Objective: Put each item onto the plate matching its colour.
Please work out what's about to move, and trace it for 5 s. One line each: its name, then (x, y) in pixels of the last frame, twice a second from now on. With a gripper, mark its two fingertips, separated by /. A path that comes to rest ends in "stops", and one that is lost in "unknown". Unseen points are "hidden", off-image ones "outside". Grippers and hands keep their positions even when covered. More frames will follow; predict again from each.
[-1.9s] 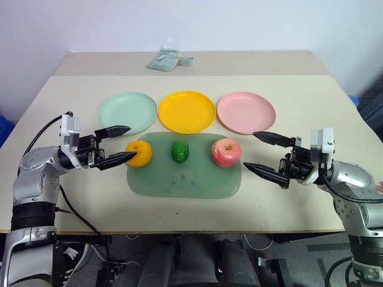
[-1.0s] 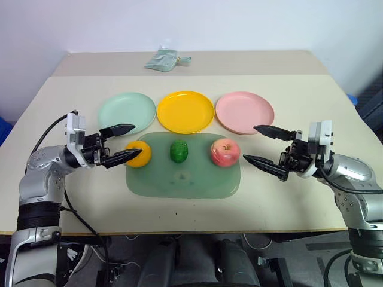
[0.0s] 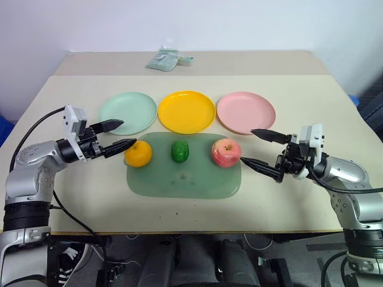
orange: (138, 154) (138, 154) (142, 154) (141, 154) (140, 155) (142, 148) (152, 113) (179, 103) (187, 109) (184, 113) (184, 113)
left gripper: (124, 121)/(137, 139) (121, 132)/(140, 141) (130, 138)/(151, 145) (132, 141)/(152, 149) (134, 144)/(153, 153) (137, 139)/(155, 147) (147, 104)/(166, 111) (174, 99)/(191, 100) (182, 101)/(200, 101) (174, 72)/(193, 86) (158, 108)/(167, 131)
right gripper: (250, 130)/(240, 158) (246, 121)/(237, 154) (244, 123)/(235, 157) (244, 123)/(235, 157) (245, 124)/(236, 157) (245, 123)/(236, 155) (249, 112)/(235, 142) (258, 102)/(239, 128) (261, 102)/(241, 127) (260, 104)/(241, 130) (250, 116)/(236, 147)

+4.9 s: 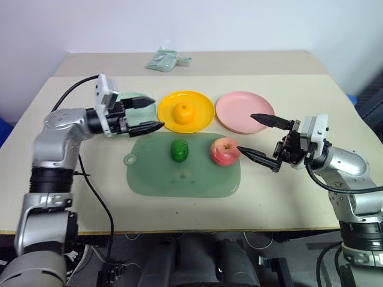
green lime: (179, 151) (179, 151) (179, 151) (179, 151) (164, 139) (145, 124) (126, 108) (127, 112) (128, 116) stops
left gripper: (155, 100)/(165, 123) (171, 138)/(177, 160) (175, 137)/(184, 158) (180, 136)/(192, 155) (164, 129)/(176, 140) (142, 116)/(157, 120) (120, 103)/(137, 100) (131, 107)/(146, 114) (146, 110)/(157, 130) (148, 122)/(155, 144) (149, 125)/(156, 147)
right gripper: (250, 115)/(236, 146) (250, 117)/(236, 147) (249, 120)/(236, 151) (248, 124)/(236, 155) (248, 120)/(236, 150) (249, 116)/(234, 144) (250, 111)/(233, 138) (244, 117)/(229, 142) (237, 123)/(223, 147) (227, 131)/(215, 154) (225, 134)/(215, 154)

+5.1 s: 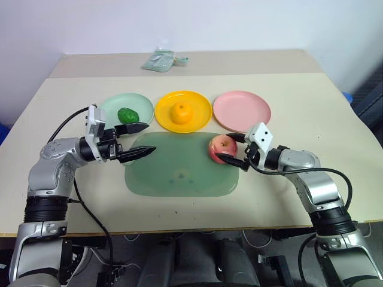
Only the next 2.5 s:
pink-red apple: (223, 149) (238, 105) (238, 108) (238, 109) (241, 110) (244, 110)
left gripper: (150, 125)/(157, 148) (151, 123)/(159, 144) (150, 117)/(160, 138) (149, 112)/(159, 133) (140, 126)/(148, 149) (127, 146)/(131, 170)
right gripper: (225, 135)/(215, 154) (245, 92)/(229, 106) (253, 86)/(233, 98) (254, 79)/(233, 92) (246, 113)/(234, 140) (242, 142)/(236, 178)

